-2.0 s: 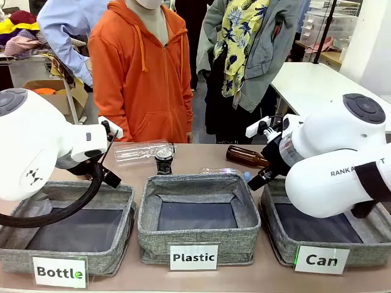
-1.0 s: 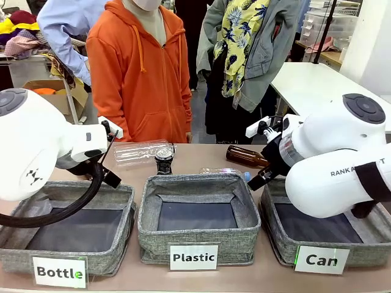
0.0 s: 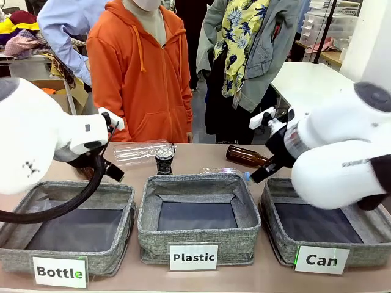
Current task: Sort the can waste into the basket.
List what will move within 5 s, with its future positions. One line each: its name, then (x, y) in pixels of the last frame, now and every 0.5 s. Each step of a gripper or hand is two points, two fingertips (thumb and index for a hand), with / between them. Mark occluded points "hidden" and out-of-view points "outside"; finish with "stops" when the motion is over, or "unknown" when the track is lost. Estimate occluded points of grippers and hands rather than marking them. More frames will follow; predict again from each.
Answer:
large clear plastic bottle: (144, 153) (144, 153) (144, 153) (144, 153) (144, 153) (144, 153) (145, 155) (162, 162) (183, 172) (205, 181) (203, 194)
hand on the left: outside outside outside outside outside (161, 120)/(155, 126) (140, 146)/(134, 155) (148, 156)/(145, 169) (164, 162)/(165, 179) (179, 168)/(185, 190) (170, 139)/(172, 153)
robot's left gripper: (122, 179)/(100, 165) (114, 159)/(99, 154) outside outside outside outside (38, 117)/(39, 133) (16, 119)/(16, 134) outside (23, 109)/(21, 130) outside
robot's right gripper: (274, 163)/(253, 177) (315, 135)/(291, 133) (373, 135)/(372, 109) outside stops

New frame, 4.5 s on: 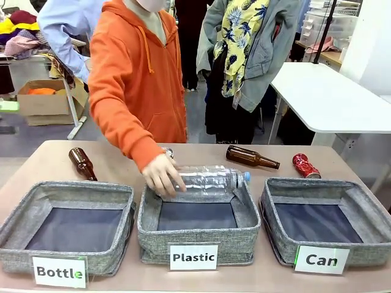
large clear plastic bottle: (205, 181) (203, 194) (202, 208) stops
brown glass bottle: (83, 165) (83, 165) (83, 165) (83, 165) (83, 165) (83, 165) (83, 165) (90, 160) (93, 167) (86, 201) (85, 209)
hand on the left: (179, 168)/(185, 190) (170, 139)/(172, 153) (160, 109)/(159, 115) (166, 125)/(163, 129) (168, 126)/(164, 130) (145, 125)/(141, 130) (93, 151)/(89, 157) (96, 149)/(91, 155) (93, 154)/(89, 165) (83, 185)/(81, 208) (112, 162)/(110, 179)
robot's left gripper: (23, 109)/(21, 130) outside outside (57, 123)/(49, 138) (101, 150)/(90, 153) (96, 145)/(86, 149) (48, 132)/(52, 129) outside outside outside outside

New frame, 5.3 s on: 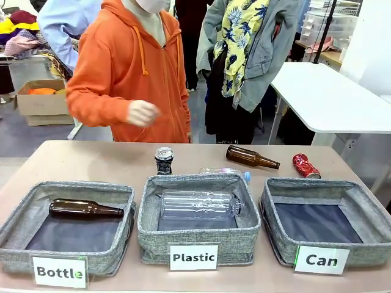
brown glass bottle: (251, 158) (251, 158) (251, 158) (251, 158) (251, 158) (251, 158) (248, 156) (235, 143) (221, 131) (198, 118) (164, 110)
crushed black can: (164, 164) (164, 164) (164, 164) (164, 164) (164, 164) (164, 164) (164, 164) (164, 164) (164, 164) (148, 156) (116, 141)
hand on the left: (158, 110)/(155, 117) (168, 111)/(165, 118) (178, 112)/(175, 118) (181, 113)/(178, 118) (190, 112)/(187, 116) (208, 118)/(208, 122) (228, 133)/(235, 137) (218, 127)/(227, 135) (208, 120)/(219, 133) (190, 113)/(200, 127) (160, 106)/(168, 120)
hand on the right: (190, 139)/(188, 145) (190, 138)/(188, 144) (191, 137)/(189, 144) (193, 138)/(191, 145) (198, 139)/(196, 145) (202, 139)/(200, 145) (204, 139)/(203, 145) (203, 140)/(202, 146) (202, 140)/(200, 146) (201, 141)/(199, 146) (199, 142)/(197, 147)
robot's left gripper: outside (22, 135)/(17, 129) (111, 138)/(108, 125) (138, 158)/(143, 140) (138, 159)/(143, 140) (149, 161)/(151, 143) (153, 167)/(156, 149) (162, 169)/(165, 152) (168, 169)/(171, 157) (172, 164)/(173, 160) (104, 140)/(108, 132)

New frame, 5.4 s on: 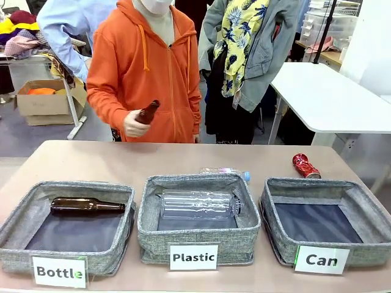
brown glass bottle: (145, 115) (112, 162) (78, 209) (70, 224) (68, 232) (64, 240) (62, 243) stops
crushed black can: hidden hidden hidden hidden hidden (210, 141) (232, 149) (269, 163) (306, 176) (325, 179) (329, 186)
hand on the left: (141, 112)/(150, 127) (111, 155)/(110, 174) (81, 198)/(70, 220) (126, 161)/(119, 175) (176, 115)/(175, 120) outside outside outside (191, 126)/(187, 130) (201, 147)/(204, 150) (205, 166)/(212, 169)
hand on the right: (199, 142)/(196, 147) (196, 140)/(194, 146) (193, 139)/(191, 145) (191, 139)/(189, 145) (189, 139)/(188, 145) outside outside outside outside outside outside
robot's left gripper: outside (1, 130)/(5, 120) outside outside (47, 100)/(45, 92) (194, 132)/(193, 124) (249, 156)/(248, 149) (250, 152)/(249, 144) (337, 194)/(336, 183) (337, 180)/(335, 172) (341, 182)/(337, 168)

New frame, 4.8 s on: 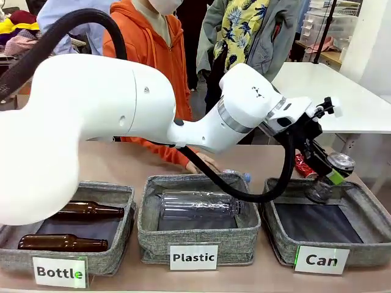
crushed black can: (330, 178) (329, 200) (327, 222) (327, 226) stops
small plastic bottle with blue cap: (225, 177) (208, 170) (190, 164) (188, 208) (190, 224) (189, 224) (185, 228) stops
hand on the left: (211, 169)/(221, 170) (195, 162)/(199, 167) (179, 154)/(177, 164) (181, 197)/(170, 205) (183, 207)/(171, 215) (174, 159)/(167, 167) outside (177, 111)/(178, 118) (179, 111)/(180, 118) (183, 110)/(185, 117) (186, 109)/(188, 116)
robot's left gripper: (342, 182)/(337, 167) (338, 182)/(334, 165) (334, 181)/(329, 162) (309, 166)/(301, 145) (302, 176)/(294, 154) (307, 174)/(299, 152) (284, 158)/(274, 139) (176, 148)/(171, 146) (151, 163)/(148, 164) (151, 163)/(148, 164) (133, 181)/(132, 185)
robot's right gripper: outside outside outside outside outside outside outside/(388, 152) (321, 171)/(317, 146) (295, 170)/(298, 138) (293, 172)/(296, 141) (293, 173)/(296, 141)

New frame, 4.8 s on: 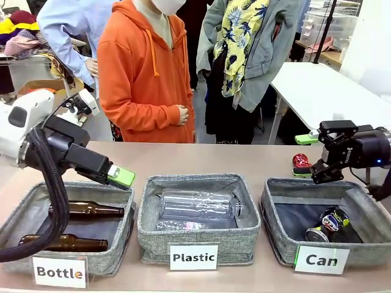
crushed red can: (306, 167) (306, 167) (306, 167) (306, 167) (306, 167) (306, 167) (306, 167) (305, 168) (304, 168) (305, 168) (306, 157)
robot's left gripper: (151, 163)/(148, 164) (138, 175)/(136, 179) (119, 161)/(117, 173) (71, 137)/(72, 158) (75, 139)/(75, 159) stops
robot's right gripper: (293, 173)/(295, 141) (293, 173)/(296, 141) (338, 161)/(323, 144) (345, 156)/(320, 160) (337, 153)/(313, 156) (320, 150)/(297, 151) (323, 168)/(299, 167) (314, 171)/(291, 171) (304, 175)/(292, 175) (303, 177)/(293, 177) (298, 178)/(298, 178)

